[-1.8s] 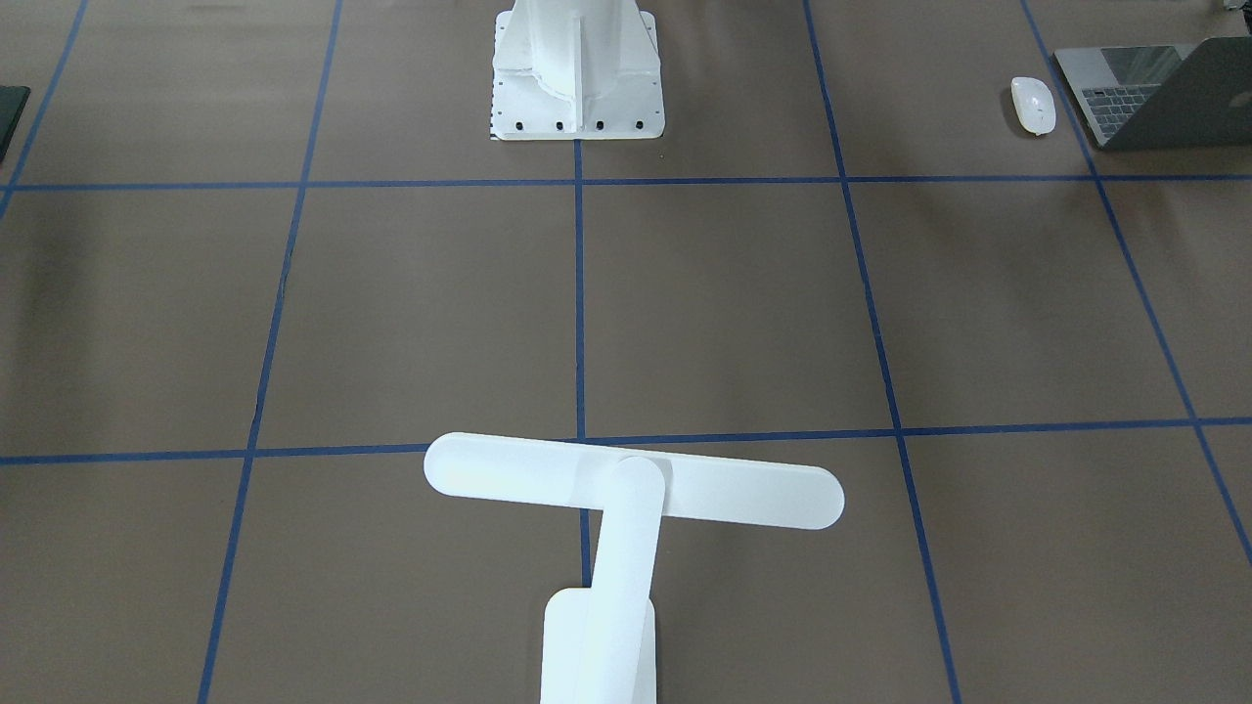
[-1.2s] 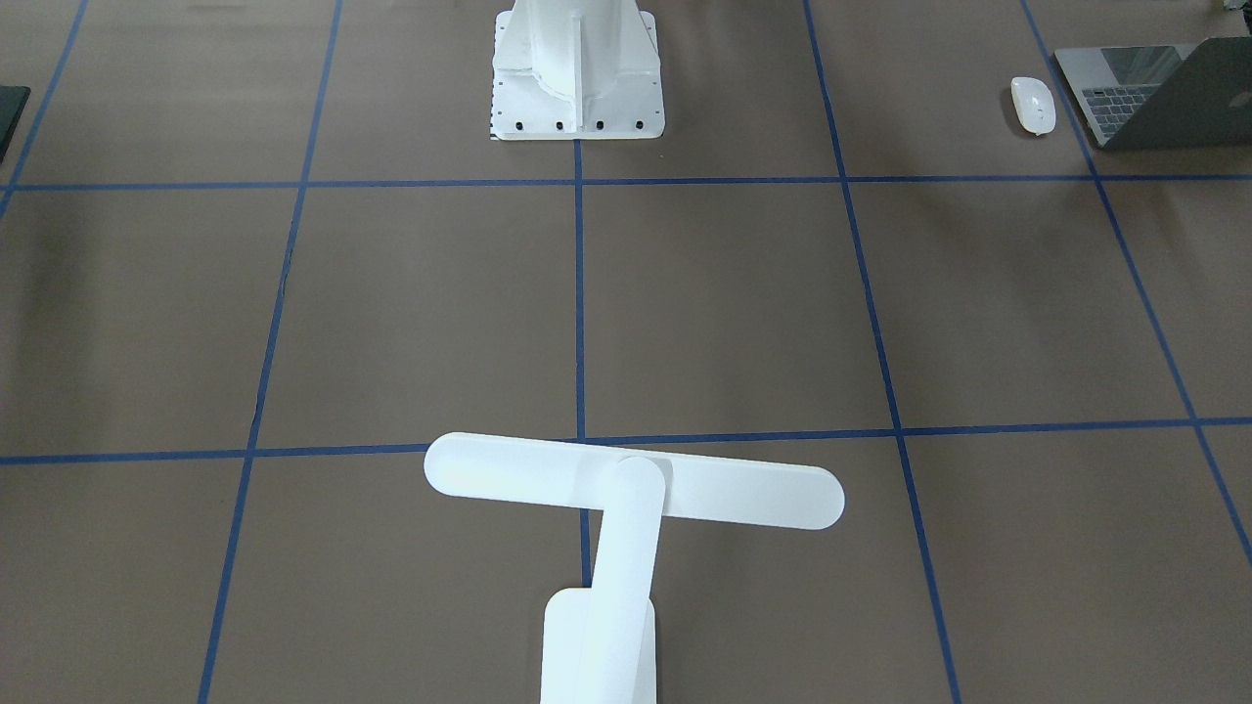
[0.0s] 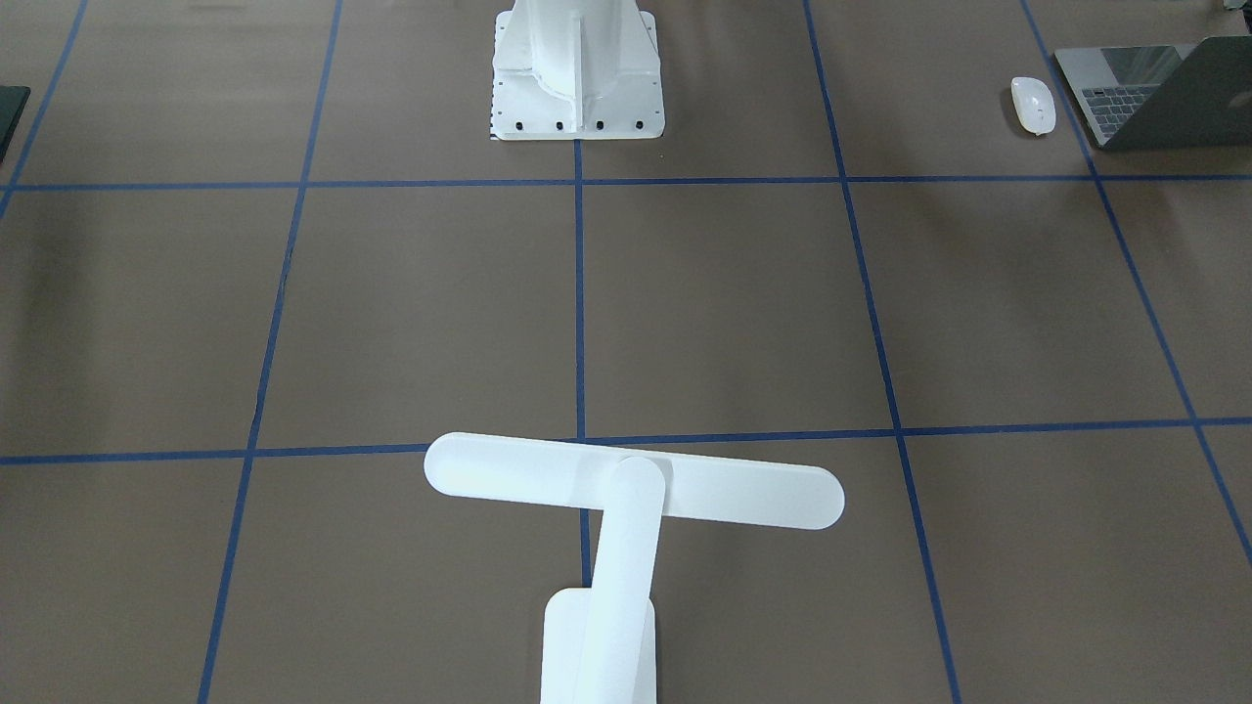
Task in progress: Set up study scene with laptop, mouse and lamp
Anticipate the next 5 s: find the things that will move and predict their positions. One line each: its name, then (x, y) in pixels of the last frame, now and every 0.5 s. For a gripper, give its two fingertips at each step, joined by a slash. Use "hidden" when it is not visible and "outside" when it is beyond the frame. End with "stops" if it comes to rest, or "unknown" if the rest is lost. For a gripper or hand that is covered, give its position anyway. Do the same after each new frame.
grey laptop: (1168, 94) (1183, 115) (1198, 136) (1212, 158) (1216, 203) (1219, 249) (1163, 299) (1042, 351) (921, 404) (800, 400) (762, 407)
robot's left gripper: outside outside outside outside outside outside outside outside (1009, 361)/(1010, 364) (861, 362)/(862, 365) (791, 367)/(792, 370)

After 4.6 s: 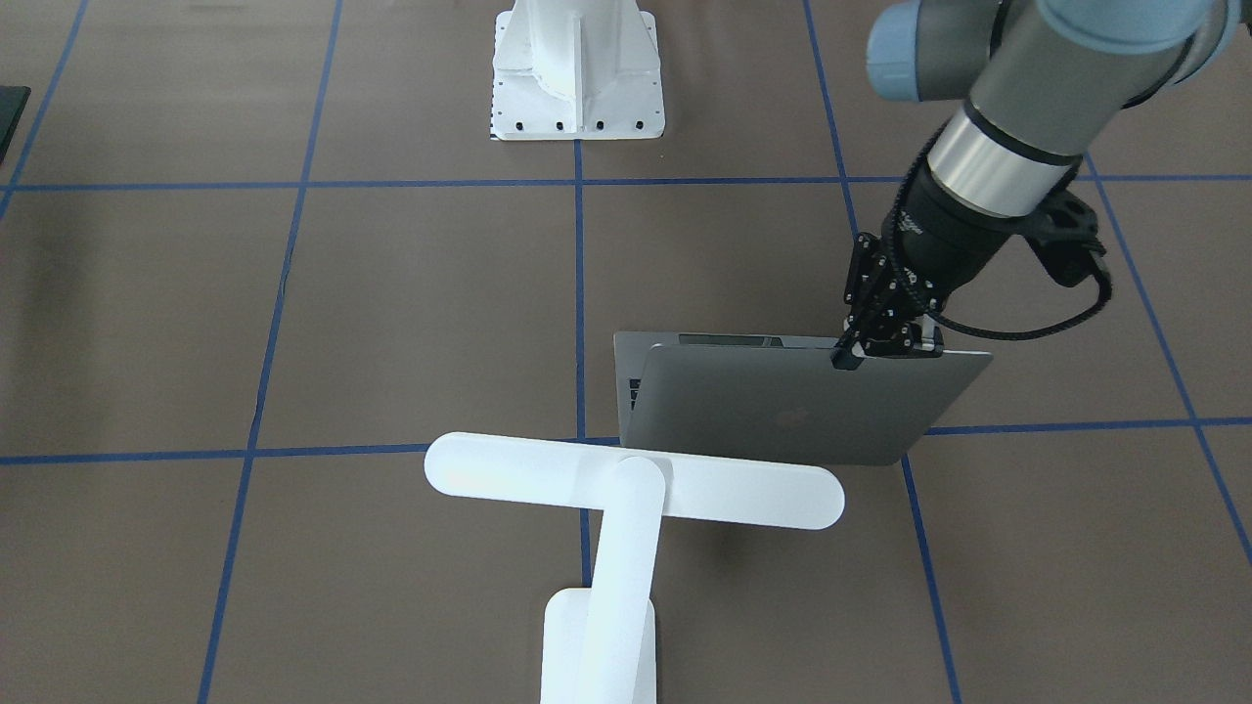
grey laptop: (786, 399) (759, 408) (731, 417) (710, 424) stops
robot's left gripper: (846, 361)/(847, 364) (788, 370)/(789, 373) (765, 412)/(766, 415) (743, 422)/(744, 425) (732, 414)/(736, 426) (729, 380)/(744, 438) (806, 332)/(811, 396) (1015, 281)/(993, 324) (1223, 254)/(1171, 263) outside outside

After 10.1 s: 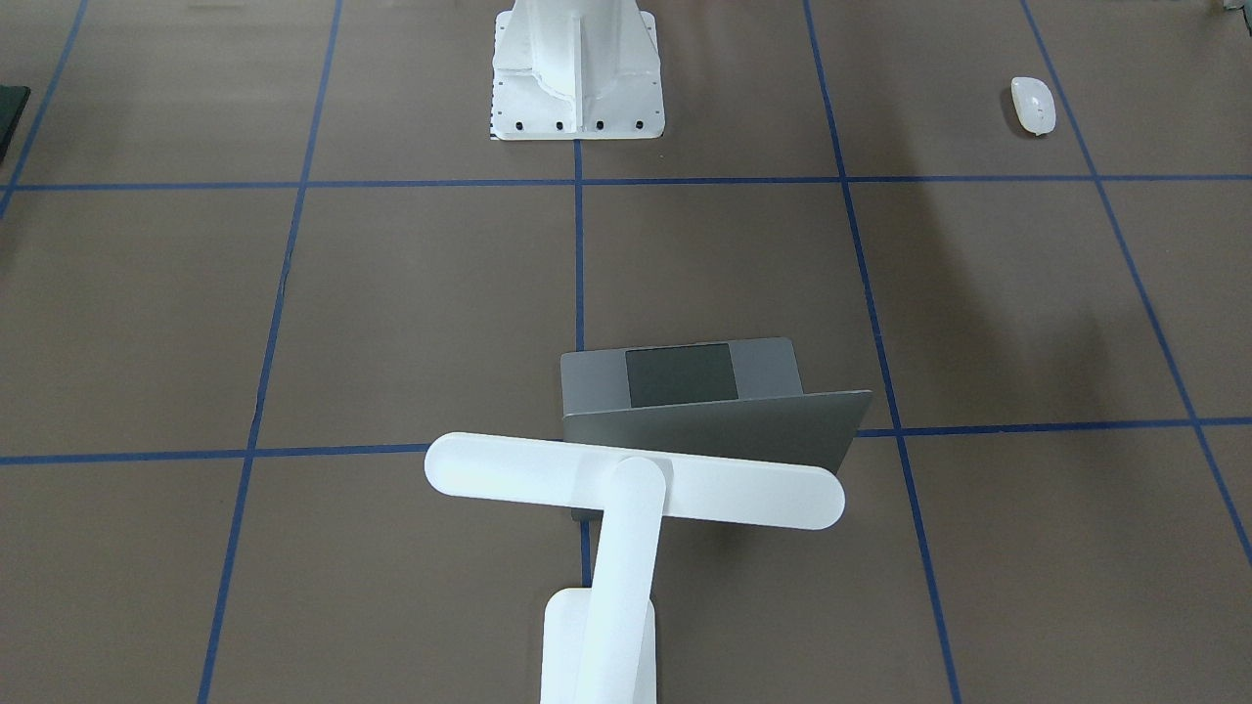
black mouse pad: (10, 113) (10, 113) (10, 113) (10, 113) (10, 113) (10, 117) (11, 130) (16, 162) (30, 229) (63, 295) (186, 329)
robot's right gripper: outside outside outside outside outside outside outside outside outside outside (95, 293)/(95, 293)

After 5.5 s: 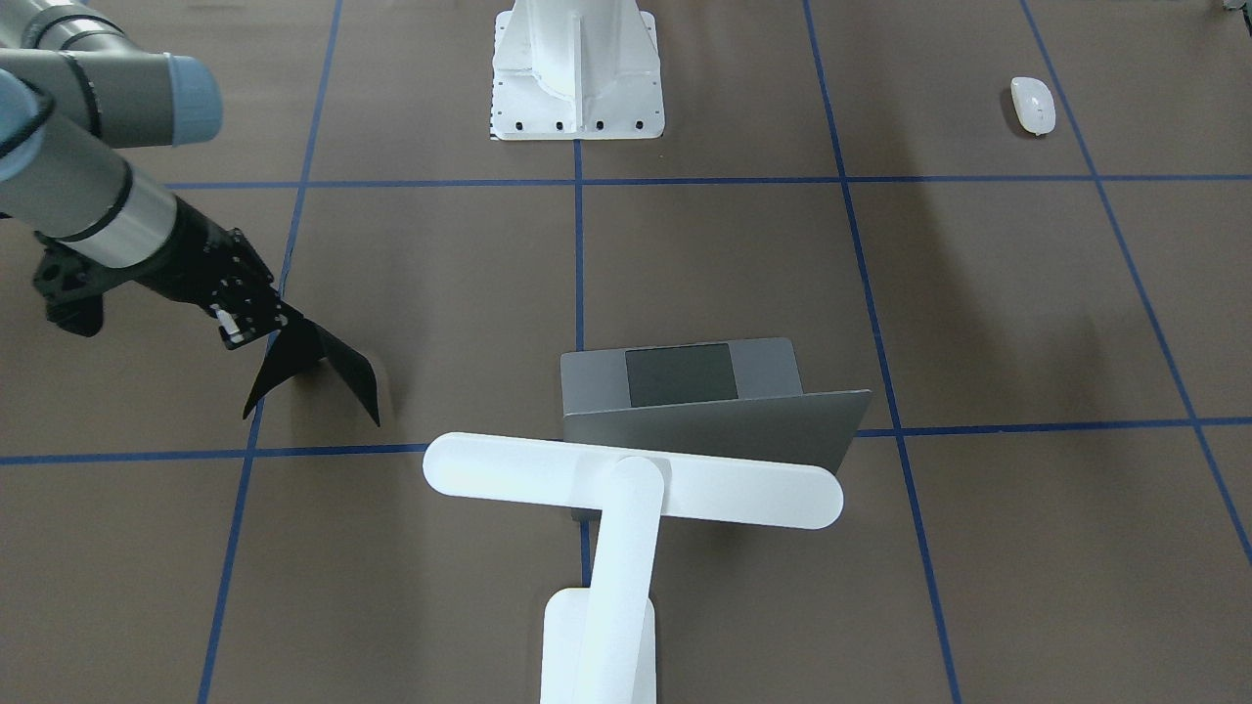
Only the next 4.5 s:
black mouse pad: (315, 366) (372, 367) (411, 371) (415, 382) (420, 393) (450, 404) (478, 413) stops
robot's right gripper: (296, 322)/(296, 321) (411, 321)/(411, 321) (399, 355)/(399, 355) (390, 402)/(390, 402) (432, 418)/(431, 418) (473, 424)/(473, 424) (486, 442)/(486, 441) (488, 457)/(491, 441) (484, 470)/(486, 412) (450, 452)/(421, 401)

